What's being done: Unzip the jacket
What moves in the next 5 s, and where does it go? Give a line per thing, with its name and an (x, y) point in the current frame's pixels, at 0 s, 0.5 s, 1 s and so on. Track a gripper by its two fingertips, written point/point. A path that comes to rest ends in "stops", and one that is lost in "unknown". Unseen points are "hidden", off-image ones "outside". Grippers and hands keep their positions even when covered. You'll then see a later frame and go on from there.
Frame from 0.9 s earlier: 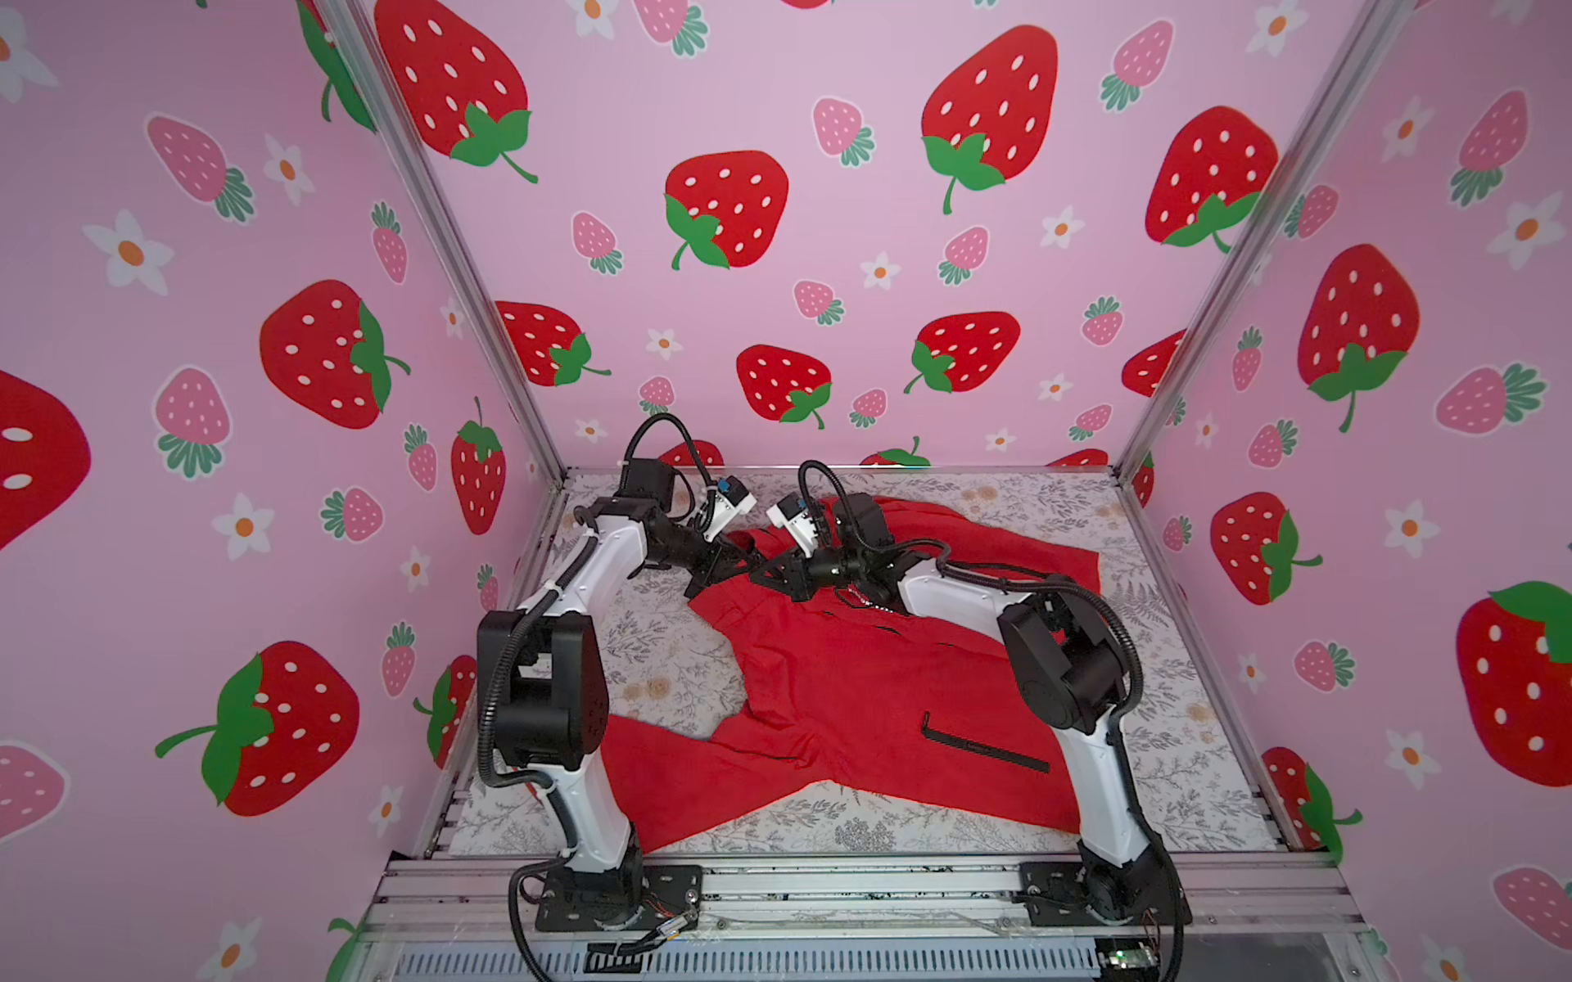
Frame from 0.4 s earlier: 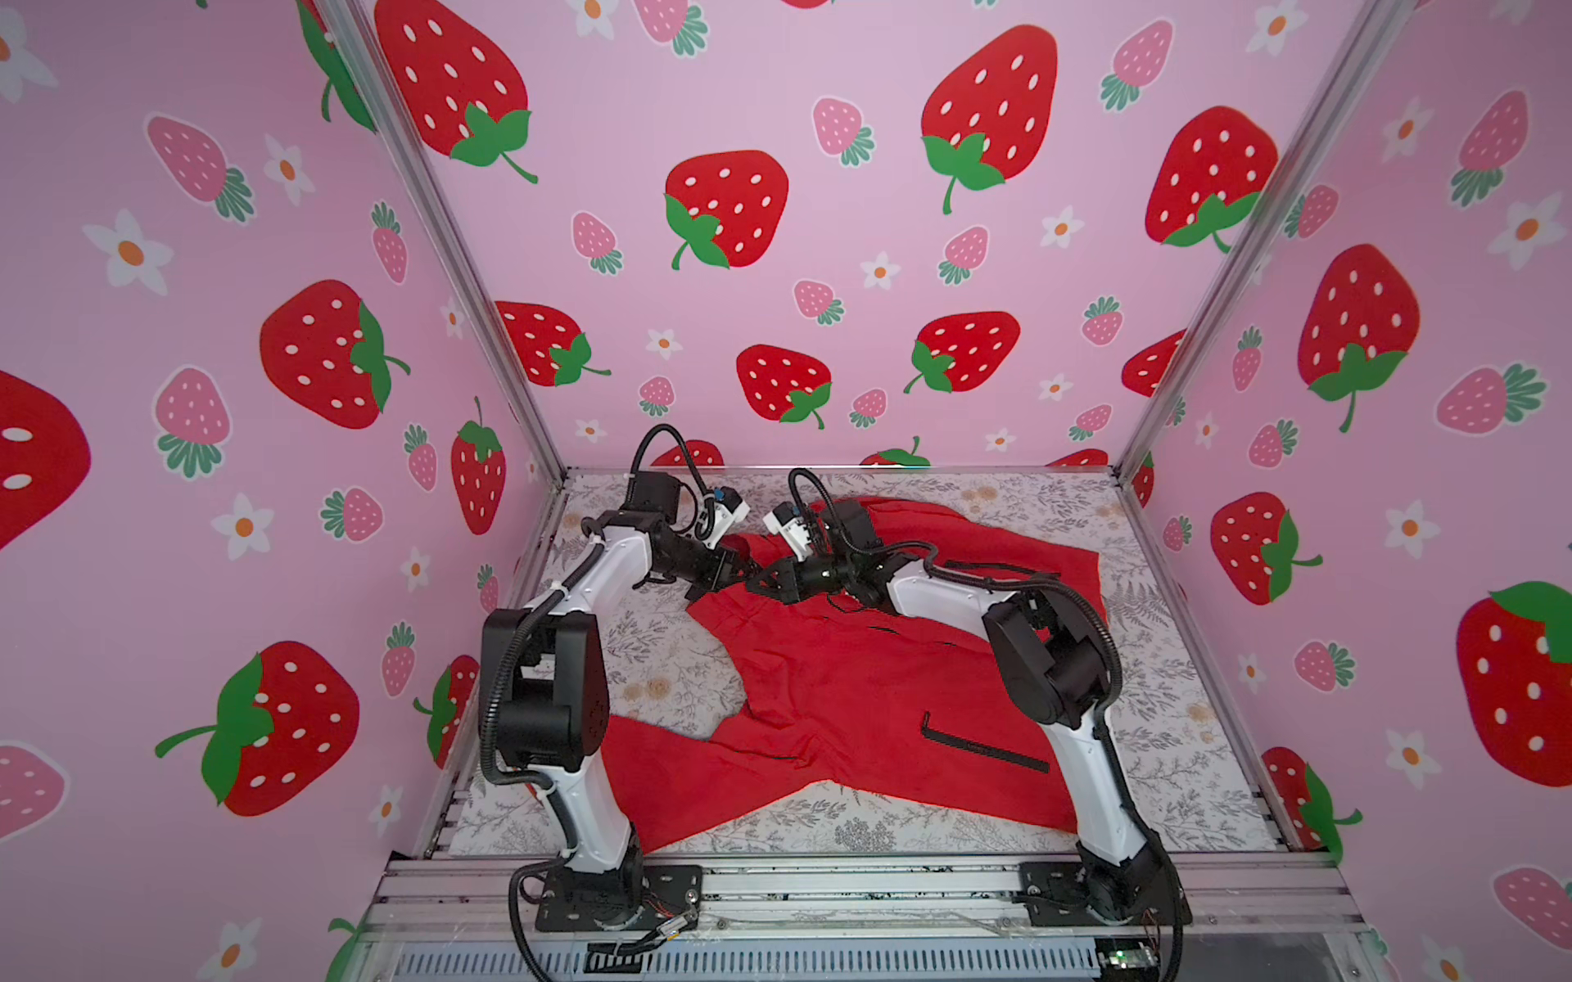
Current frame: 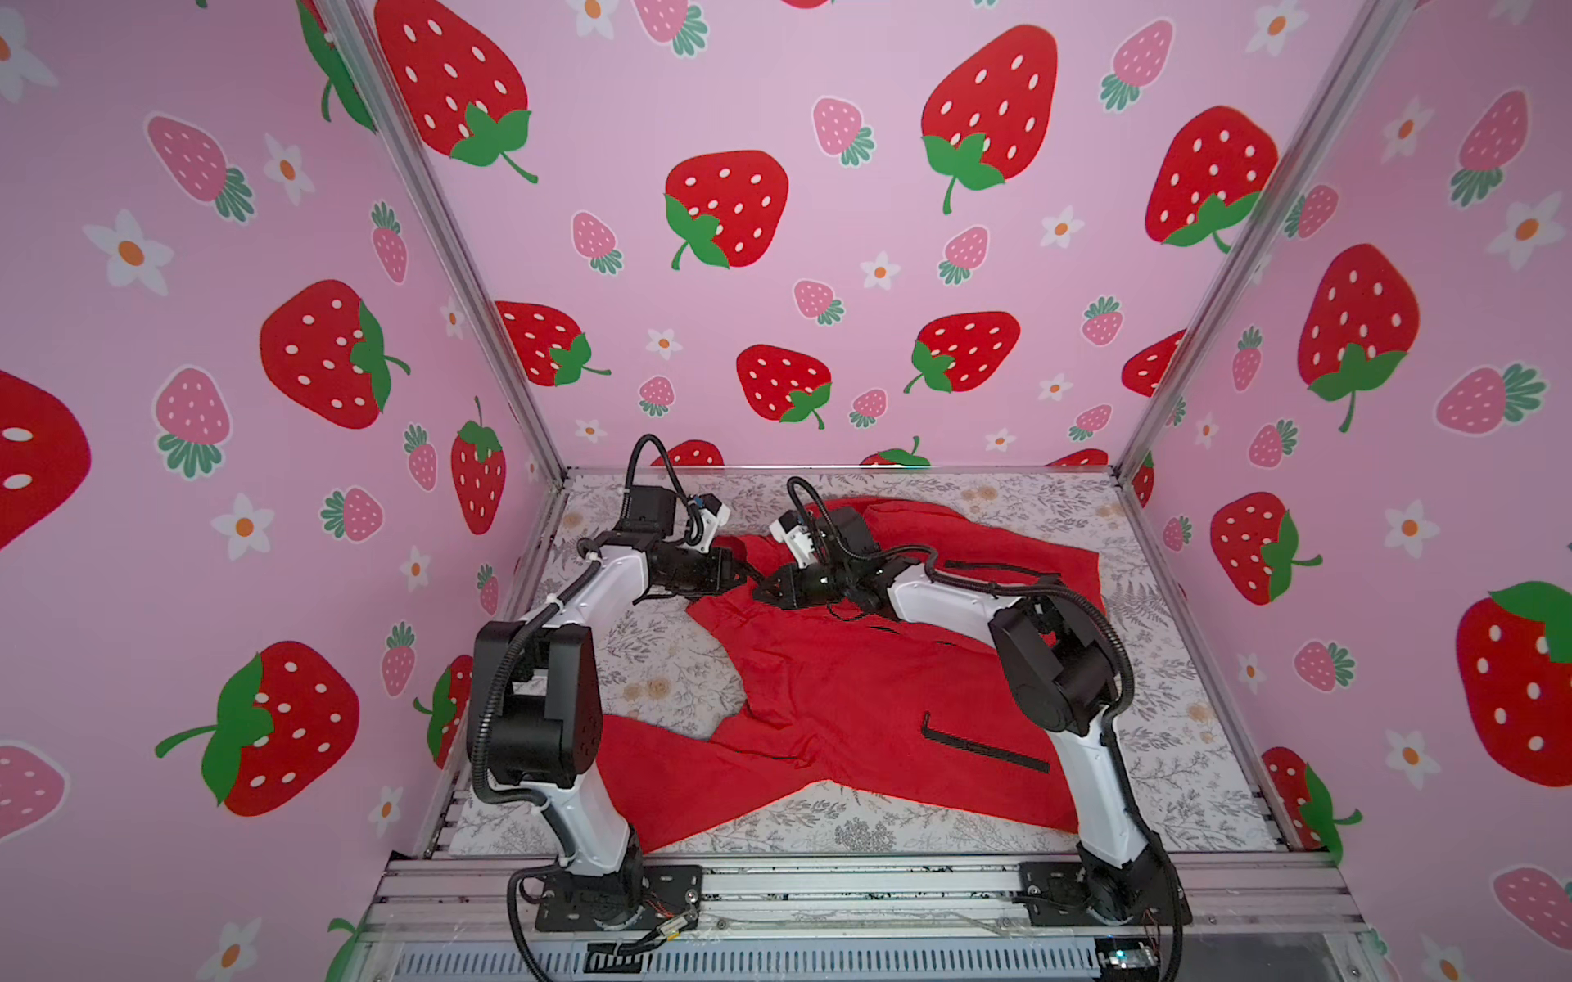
red jacket: (860, 682) (850, 678) (820, 658) (800, 613) (798, 594) (812, 576) (835, 592) (835, 592) (835, 592) (832, 594) (825, 601)
robot's left gripper: (742, 576)/(743, 576) (721, 562)/(723, 562) (685, 537)/(686, 537) (647, 503)/(648, 503) (641, 477)/(642, 477) (658, 402)/(658, 402) (657, 462)/(676, 457) (733, 625)/(760, 611) (771, 677)/(798, 658) (778, 662)/(778, 662) (743, 663)/(743, 663)
robot's right gripper: (757, 592)/(757, 592) (780, 601)/(780, 601) (867, 615)/(867, 615) (1043, 615)/(1043, 615) (1062, 609)/(1062, 609) (1119, 586)/(1119, 586) (1065, 570)/(1113, 595) (956, 595)/(996, 591) (946, 579)/(987, 576) (986, 541)/(1031, 547) (955, 529)/(983, 529)

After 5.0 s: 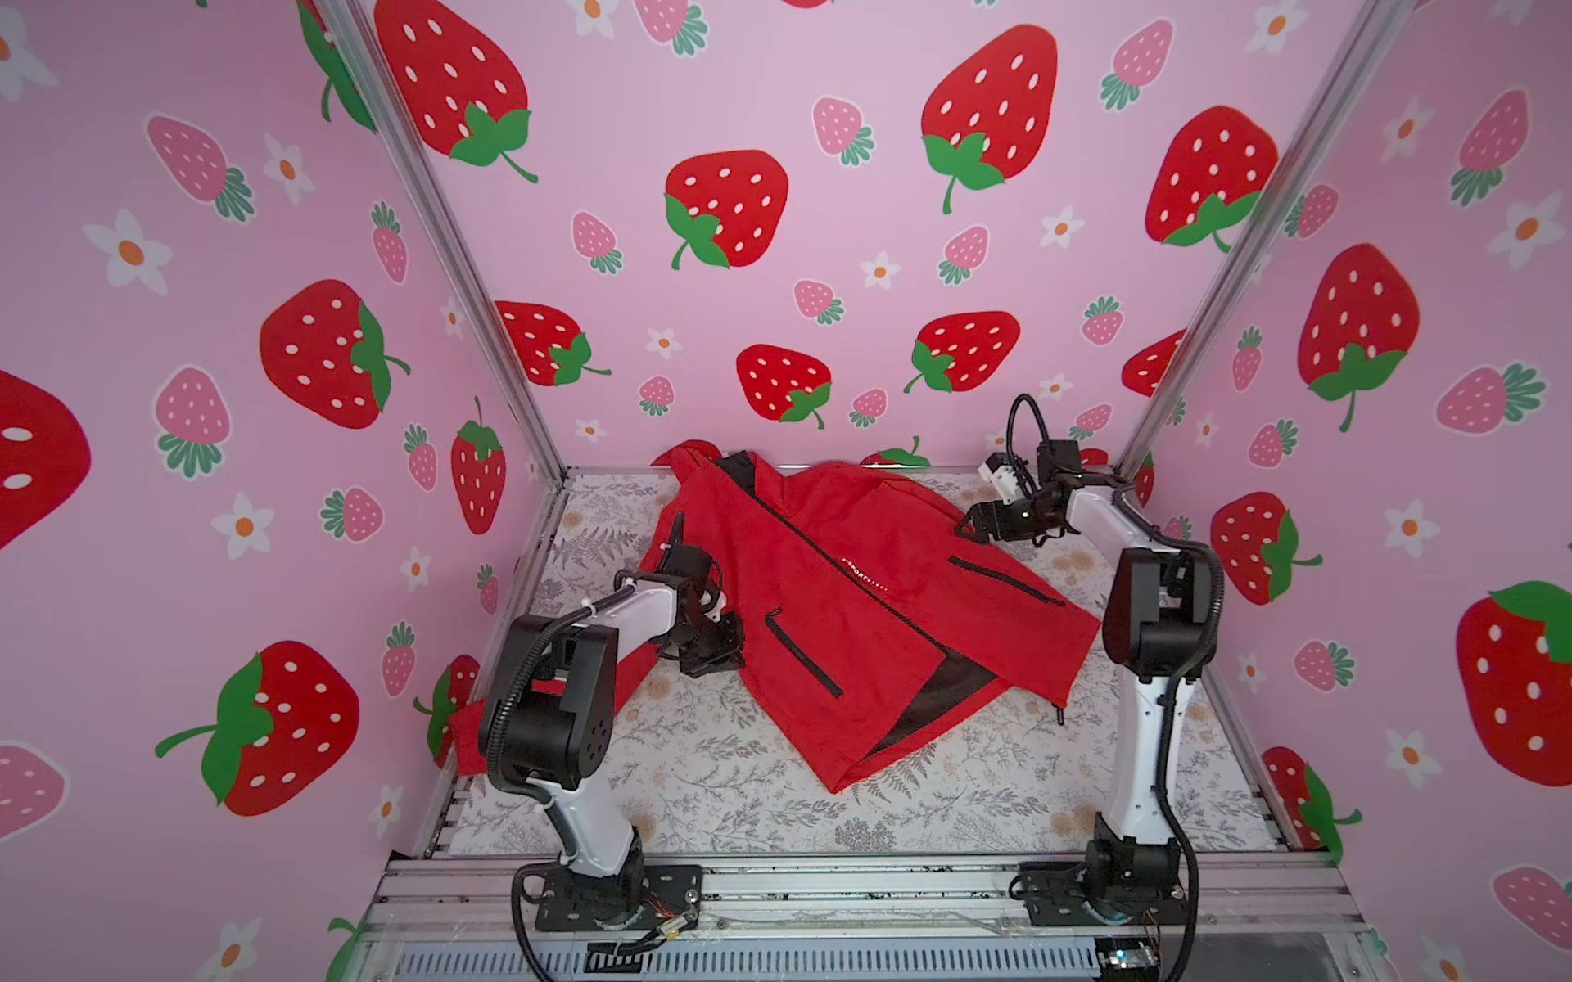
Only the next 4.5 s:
red jacket: (825, 601) (828, 597) (887, 589) (875, 594) stops
robot's left gripper: (743, 663)/(743, 663) (736, 629)/(736, 628) (752, 543)/(753, 543) (672, 547)/(709, 538) (642, 610)/(678, 602) (644, 616)/(684, 616) (638, 608)/(680, 607) stops
robot's right gripper: (955, 529)/(983, 529) (956, 531)/(956, 531) (1062, 551)/(1062, 551) (1059, 552)/(1109, 568) (1075, 640)/(1136, 658) (1070, 622)/(1133, 634) (1064, 613)/(1127, 624) (1054, 608)/(1115, 616) (1044, 595)/(1103, 598) (1041, 598)/(1099, 601)

